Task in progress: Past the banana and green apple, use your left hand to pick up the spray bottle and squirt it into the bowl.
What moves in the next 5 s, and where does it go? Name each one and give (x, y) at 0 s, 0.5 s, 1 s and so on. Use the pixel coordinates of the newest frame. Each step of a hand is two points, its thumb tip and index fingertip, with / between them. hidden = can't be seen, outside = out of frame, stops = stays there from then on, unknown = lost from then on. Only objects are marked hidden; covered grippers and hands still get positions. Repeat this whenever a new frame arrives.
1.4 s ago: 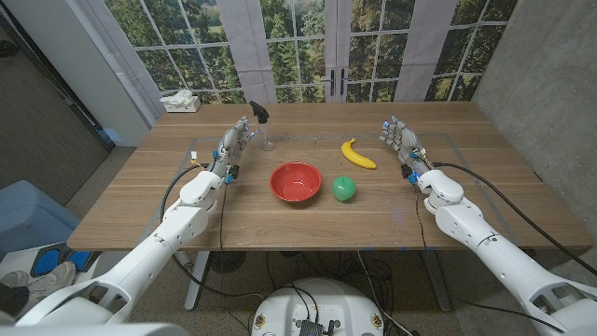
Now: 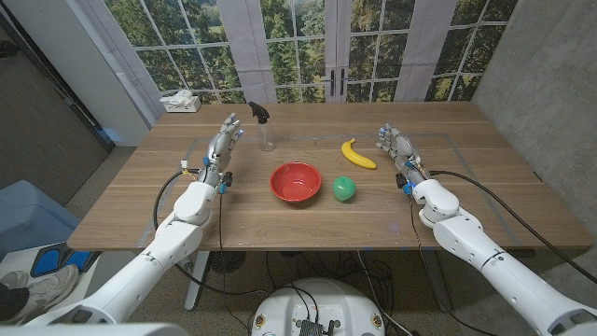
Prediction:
left robot hand: (240, 122)/(233, 114) (246, 124)/(233, 114) (252, 126)/(233, 114) (255, 128)/(231, 114) (258, 129)/(230, 114) (263, 129)/(234, 112) (268, 128)/(239, 111) (270, 128)/(241, 110) (272, 127)/(243, 109) (275, 127)/(248, 107) (278, 128)/(254, 107)

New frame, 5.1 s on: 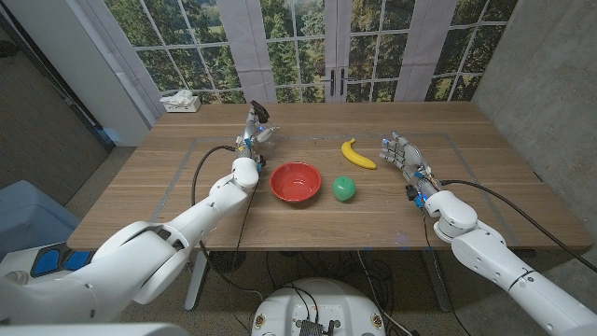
left robot hand: (278, 128)/(255, 107) (281, 130)/(260, 110) (284, 132)/(266, 112) (287, 132)/(267, 110) (286, 130)/(265, 106) (283, 130)/(264, 104) (281, 132)/(263, 104) (280, 133)/(264, 104) (281, 136)/(266, 104) stops
right robot hand: (381, 155)/(394, 133) (381, 155)/(394, 133) (382, 155)/(394, 132) (381, 153)/(392, 130) (378, 151)/(388, 129) (375, 149)/(384, 128) (371, 147)/(381, 125) (368, 146)/(378, 123) (367, 145)/(376, 122) (368, 144)/(376, 121) (371, 143)/(380, 120)

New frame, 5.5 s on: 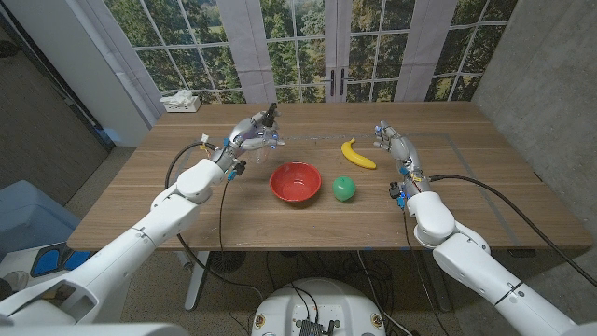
clear spray bottle with black trigger: (265, 133) (264, 142) (262, 150) (261, 157) (263, 165) (267, 172) (267, 178) (267, 184) stops
left robot hand: (284, 143)/(277, 113) (283, 153)/(280, 121) (282, 162)/(282, 129) (281, 170)/(282, 136) (282, 180)/(287, 144) (284, 189)/(293, 155) (285, 193)/(295, 162) (285, 195)/(294, 169) (285, 195)/(291, 177) (286, 194)/(288, 184) (288, 194)/(291, 180)

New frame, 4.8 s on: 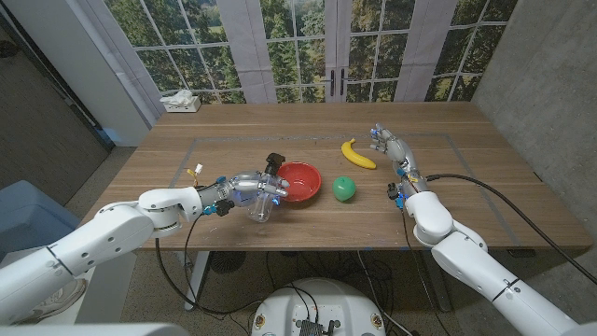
left robot hand: (287, 194)/(288, 184) (289, 194)/(296, 174) (290, 194)/(291, 171) (290, 194)/(291, 171) (290, 193)/(292, 172) (292, 192)/(295, 177) (293, 191)/(295, 179) (293, 191)/(297, 178) (293, 190)/(298, 176) (295, 188)/(297, 175) (298, 185)/(296, 174)
right robot hand: (371, 147)/(378, 125) (373, 147)/(381, 127) (375, 148)/(382, 128) (376, 149)/(383, 128) (376, 149)/(383, 129) (376, 149)/(383, 129) (377, 150)/(384, 129) (378, 151)/(385, 130) (380, 151)/(386, 130) (382, 151)/(389, 130) (384, 151)/(393, 131)

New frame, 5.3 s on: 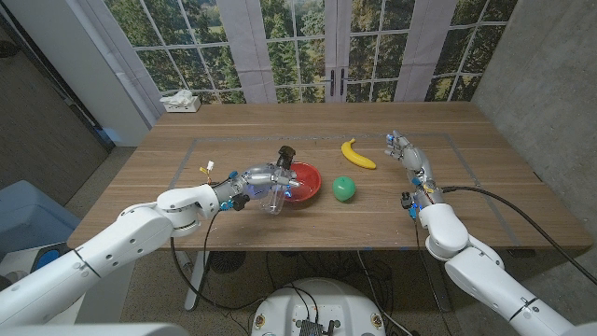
clear spray bottle with black trigger: (279, 180) (279, 178) (279, 175) (277, 170) (272, 161) (266, 145) (261, 131) (257, 120) (255, 117) (255, 119) (255, 122)
left robot hand: (299, 184)/(296, 174) (300, 183)/(293, 162) (300, 183)/(290, 150) (297, 179)/(286, 140) (295, 171)/(278, 129) (289, 156)/(267, 112) (283, 140)/(259, 96) (278, 129)/(253, 87) (276, 124)/(250, 85) (275, 125)/(249, 88) (273, 128)/(248, 92)
right robot hand: (385, 151)/(395, 132) (386, 151)/(396, 131) (386, 150)/(397, 131) (386, 149)/(398, 129) (386, 147)/(398, 128) (383, 145)/(395, 125) (382, 142)/(394, 122) (379, 141)/(391, 121) (376, 142)/(388, 122) stops

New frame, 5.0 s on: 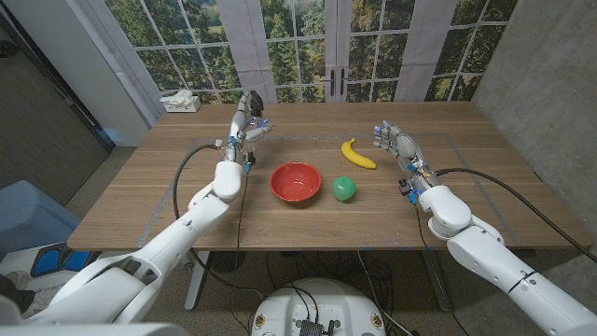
clear spray bottle with black trigger: (255, 122) (256, 128) (258, 134) (259, 136) (258, 138) (255, 135) (262, 141) (270, 150) stops
left robot hand: (273, 128)/(248, 92) (273, 133)/(248, 100) (273, 138)/(249, 107) (273, 141)/(248, 110) (274, 143)/(247, 112) (270, 139)/(245, 110) (271, 139)/(244, 111) (273, 141)/(244, 114) (270, 141)/(242, 116) (267, 136)/(241, 114) (264, 125)/(243, 105)
right robot hand: (374, 144)/(384, 121) (372, 144)/(382, 121) (369, 143)/(378, 119) (368, 142)/(377, 118) (368, 141)/(376, 118) (368, 140)/(376, 117) (368, 139)/(376, 116) (367, 137)/(376, 114) (366, 136)/(375, 114) (367, 136)/(376, 114) (371, 136)/(381, 115)

